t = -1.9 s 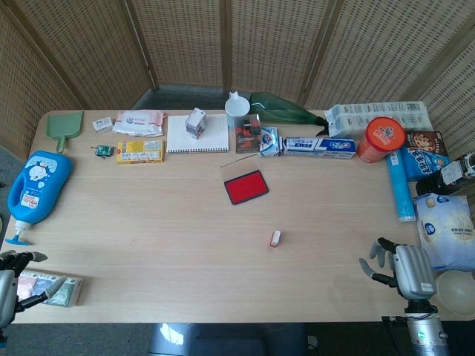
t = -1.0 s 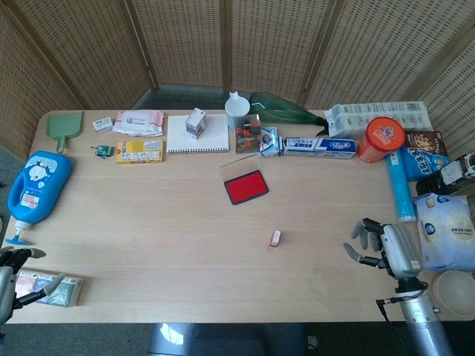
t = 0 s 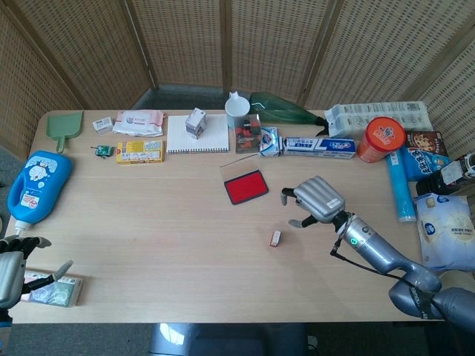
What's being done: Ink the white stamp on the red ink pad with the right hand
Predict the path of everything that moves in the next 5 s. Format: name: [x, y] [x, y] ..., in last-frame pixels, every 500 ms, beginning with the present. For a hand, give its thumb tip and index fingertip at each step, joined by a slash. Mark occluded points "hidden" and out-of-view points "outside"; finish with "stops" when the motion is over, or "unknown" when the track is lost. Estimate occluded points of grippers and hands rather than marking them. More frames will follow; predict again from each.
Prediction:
small white stamp: [275, 239] [275, 239] [275, 239] [275, 239] [274, 239] [272, 238] [271, 237] [270, 236] [263, 228] [251, 210] [244, 197]
left robot hand: [72, 262]/[51, 244] [77, 256]/[56, 236] [78, 255]/[57, 236] [79, 256]/[58, 237] [77, 257]/[57, 239] [75, 258]/[55, 240] [74, 258]/[54, 240] [74, 258]/[54, 240] [77, 257]/[57, 239] [79, 258]/[60, 240] [73, 262]/[53, 245]
right robot hand: [289, 222]/[284, 205] [286, 232]/[277, 220] [282, 236]/[272, 227] [280, 238]/[269, 231] [278, 240]/[267, 234] [276, 240]/[267, 234] [275, 240]/[267, 234] [274, 239]/[267, 233] [268, 230]/[262, 224] [256, 211]/[251, 205] [247, 199]/[242, 193]

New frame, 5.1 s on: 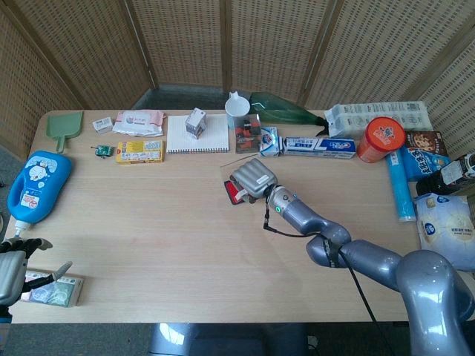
small white stamp: [242, 194] [239, 188] [244, 186] [243, 186] [243, 186] [251, 182] [274, 204] [298, 231] [303, 234] [306, 234] [309, 235]
left robot hand: [71, 263]/[52, 246] [68, 264]/[49, 250] [65, 266]/[47, 253] [64, 267]/[45, 254] [62, 268]/[43, 254] [65, 267]/[46, 252] [67, 269]/[49, 252] [70, 270]/[52, 253] [72, 271]/[54, 254] stops
right robot hand: [246, 197]/[240, 191] [242, 191]/[237, 185] [247, 188]/[241, 183] [246, 188]/[240, 183] [246, 188]/[240, 183] [253, 185]/[248, 179] [277, 207]/[272, 200] [301, 234]/[295, 227] [306, 237]/[301, 230] [309, 237]/[304, 231] [312, 238]/[307, 232]

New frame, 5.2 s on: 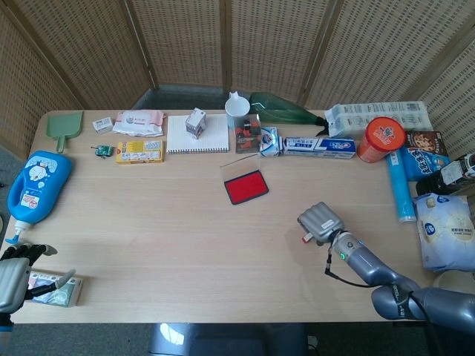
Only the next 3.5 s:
left robot hand: [75, 270]/[57, 253] [75, 270]/[57, 253] [74, 270]/[56, 252] [70, 271]/[52, 253] [64, 272]/[46, 255] [61, 275]/[43, 257] [60, 278]/[41, 261] [60, 281]/[41, 264]
right robot hand: [313, 239]/[308, 232] [315, 240]/[308, 231] [314, 242]/[306, 228] [308, 242]/[302, 224] [310, 232]/[312, 216] [333, 221]/[343, 209] [352, 238]/[363, 229] [365, 249]/[379, 243]

